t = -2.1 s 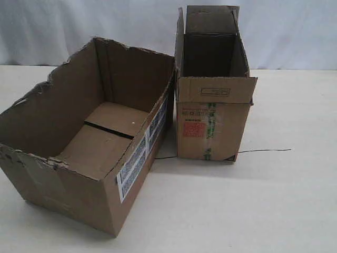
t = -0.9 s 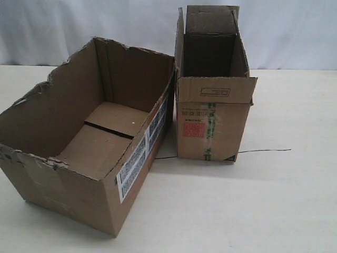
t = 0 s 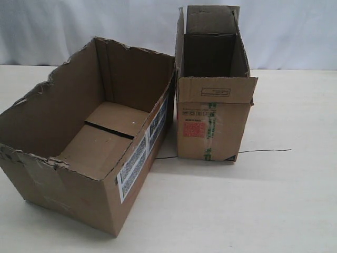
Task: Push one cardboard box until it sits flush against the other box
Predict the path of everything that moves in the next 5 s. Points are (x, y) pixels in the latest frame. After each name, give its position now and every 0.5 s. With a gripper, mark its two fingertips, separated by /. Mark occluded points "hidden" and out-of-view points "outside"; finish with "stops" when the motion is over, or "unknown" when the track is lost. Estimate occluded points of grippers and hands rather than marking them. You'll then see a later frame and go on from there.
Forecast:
wide torn cardboard box: (90, 134) (90, 134) (92, 130) (98, 118) (105, 105) (114, 95) (120, 89) stops
robot's left gripper: outside (16, 201)/(16, 201) (51, 189)/(51, 189) (68, 158)/(68, 158) (90, 137)/(90, 137) (99, 113)/(99, 113) (116, 116)/(116, 116) outside (23, 93)/(23, 93) (43, 99)/(43, 99) (50, 94)/(50, 94)

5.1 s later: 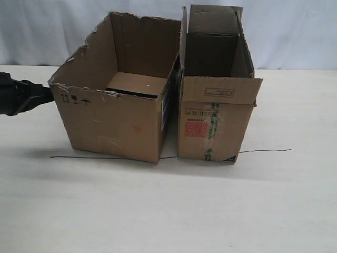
wide torn cardboard box: (120, 89) (127, 89) (133, 90) stops
narrow cardboard box with green tape: (216, 86) (222, 86) (228, 86) stops
robot's left gripper: (57, 94)/(57, 94) (65, 91)/(65, 91) (80, 93)/(80, 93) (71, 95)/(71, 95) (41, 79)/(41, 79) outside outside outside outside outside outside

